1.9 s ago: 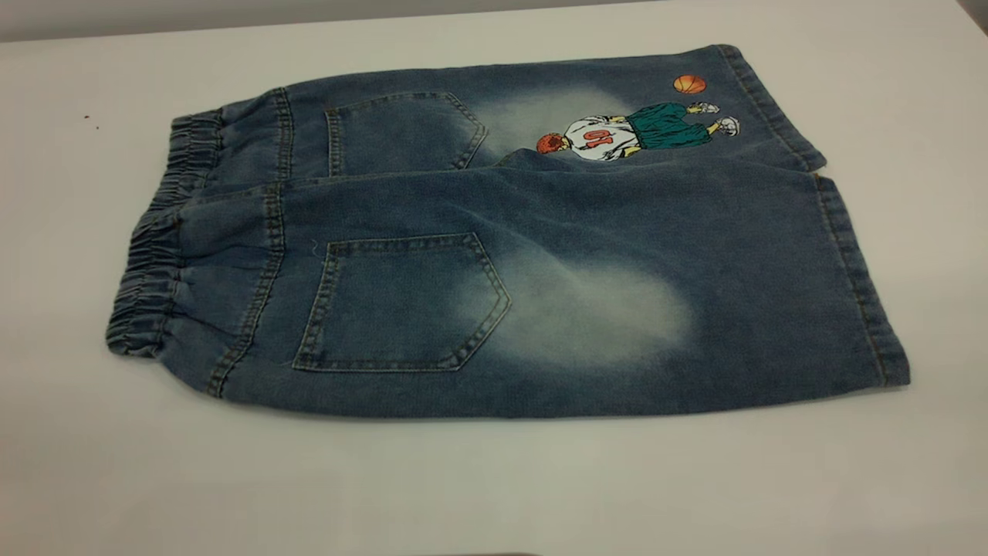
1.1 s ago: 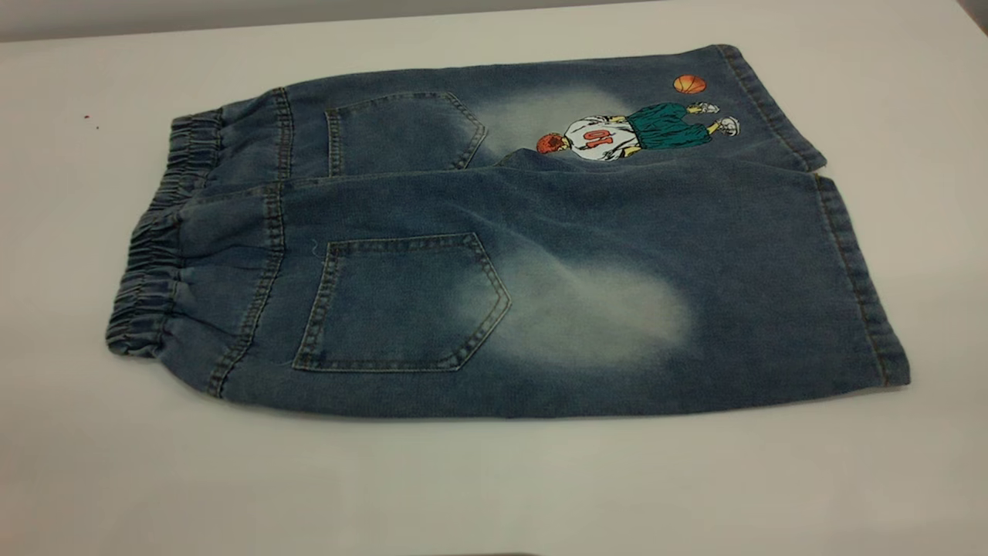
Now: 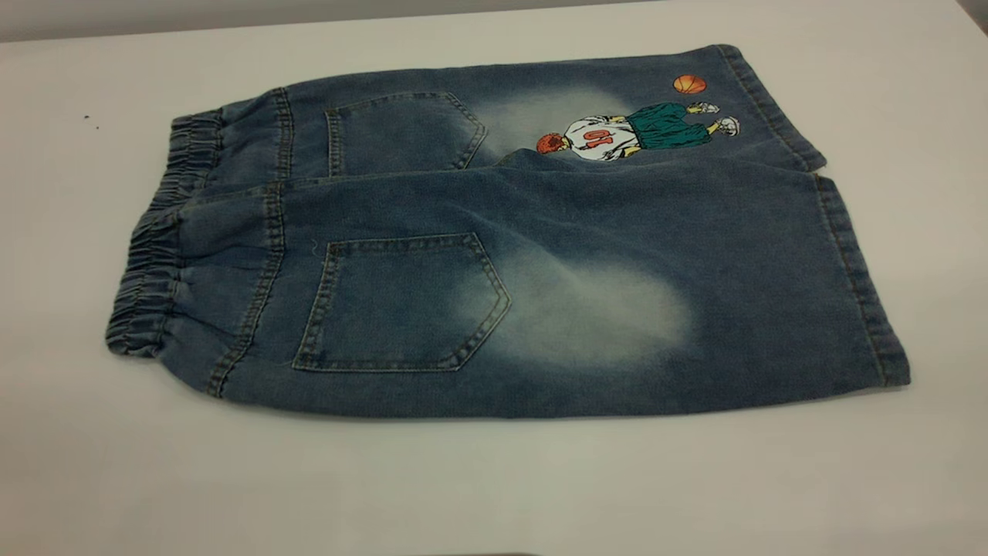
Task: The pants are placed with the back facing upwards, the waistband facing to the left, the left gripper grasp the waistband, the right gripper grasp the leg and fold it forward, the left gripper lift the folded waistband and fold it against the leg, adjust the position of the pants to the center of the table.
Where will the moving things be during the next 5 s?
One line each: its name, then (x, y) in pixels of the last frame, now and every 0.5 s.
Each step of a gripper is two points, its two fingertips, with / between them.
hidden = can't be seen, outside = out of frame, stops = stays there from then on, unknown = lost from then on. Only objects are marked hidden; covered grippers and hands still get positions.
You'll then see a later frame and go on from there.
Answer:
left gripper: outside outside outside outside outside (163, 348)/(90, 357) (161, 329)/(144, 332) (162, 265)/(150, 270) stops
right gripper: outside outside outside outside outside outside outside (942, 99)/(973, 127) (832, 317)/(864, 346) (822, 359)/(849, 388) (811, 401)/(833, 430)

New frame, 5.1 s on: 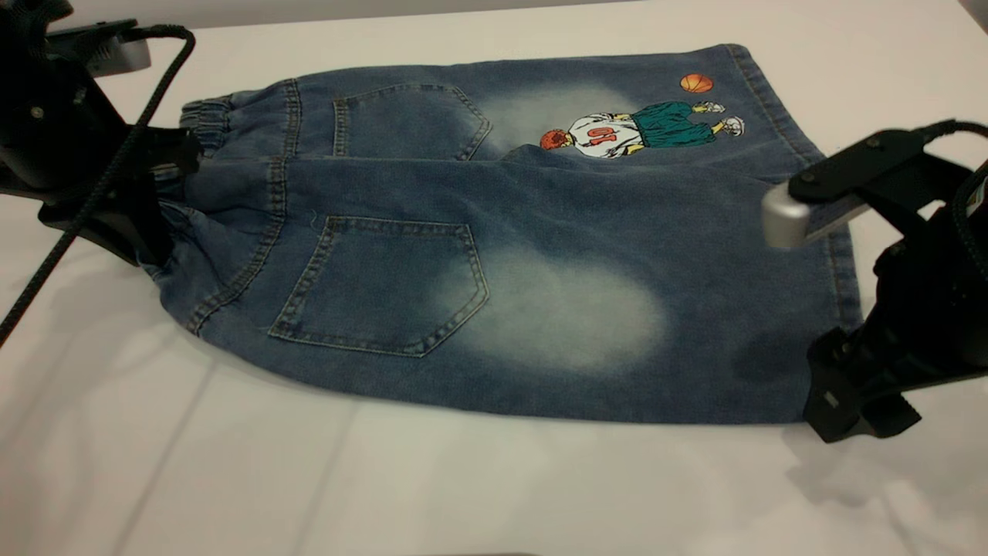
blue denim shorts: (519, 238) (520, 235) (503, 213) (498, 151) (499, 128) (500, 114) (502, 100) (499, 114) stops
left gripper: (165, 264)/(153, 269) (168, 263)/(156, 267) (179, 224)/(167, 229) (216, 130)/(205, 136) (236, 100)/(226, 108) (252, 86)/(242, 96) (259, 69)/(250, 83) (255, 61)/(243, 100) (286, 19)/(247, 51) (212, 61)/(156, 91) (188, 103)/(139, 121)
right gripper: (809, 411)/(829, 440) (809, 390)/(823, 408) (809, 278)/(821, 300) (797, 75)/(808, 90) outside outside outside outside outside (511, 18)/(581, 10) (445, 40)/(509, 32)

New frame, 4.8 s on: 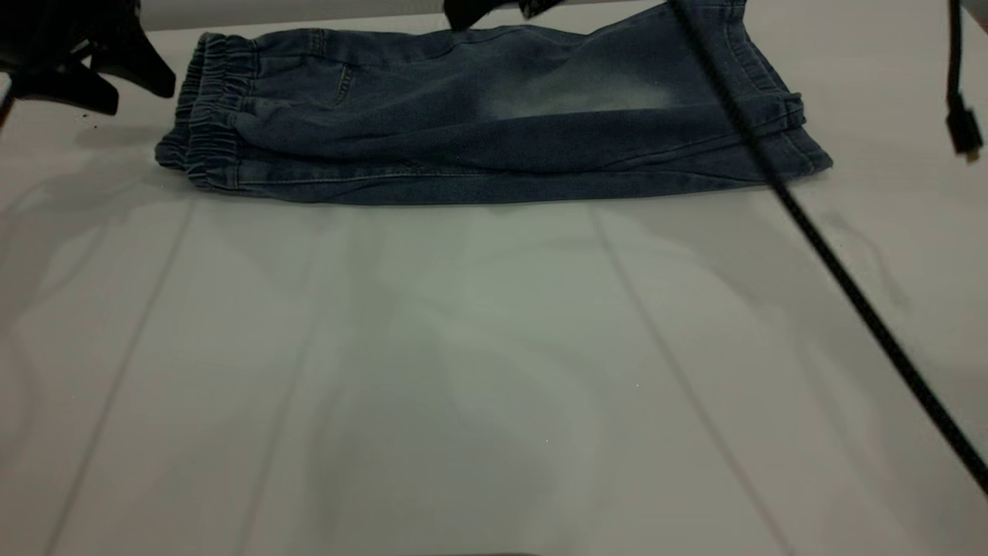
blue denim shorts: (499, 111) (503, 108) (516, 102) (517, 108) (508, 113) (510, 111) (517, 111) (525, 116) (560, 140) (579, 152) (583, 152)
left gripper: (171, 94)/(116, 111) (212, 117)/(173, 135) (230, 124)/(212, 134) (214, 11)/(201, 19) outside outside outside outside (712, 23)/(698, 42) (680, 56)/(666, 72) (619, 118)/(606, 130)
right gripper: (455, 28)/(526, 17) (430, 59)/(482, 53) (414, 93)/(441, 95) (389, 131)/(409, 142) (520, 139)/(563, 119) (597, 186)/(659, 152) (537, 193)/(594, 167) outside outside outside outside

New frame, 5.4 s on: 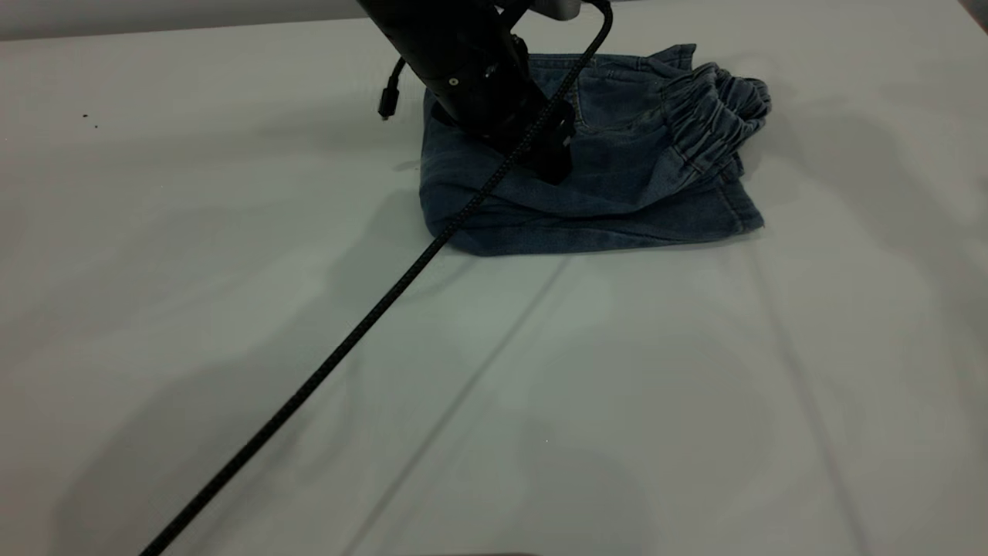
blue denim shorts: (587, 153) (535, 173) (483, 193) (442, 208) stops

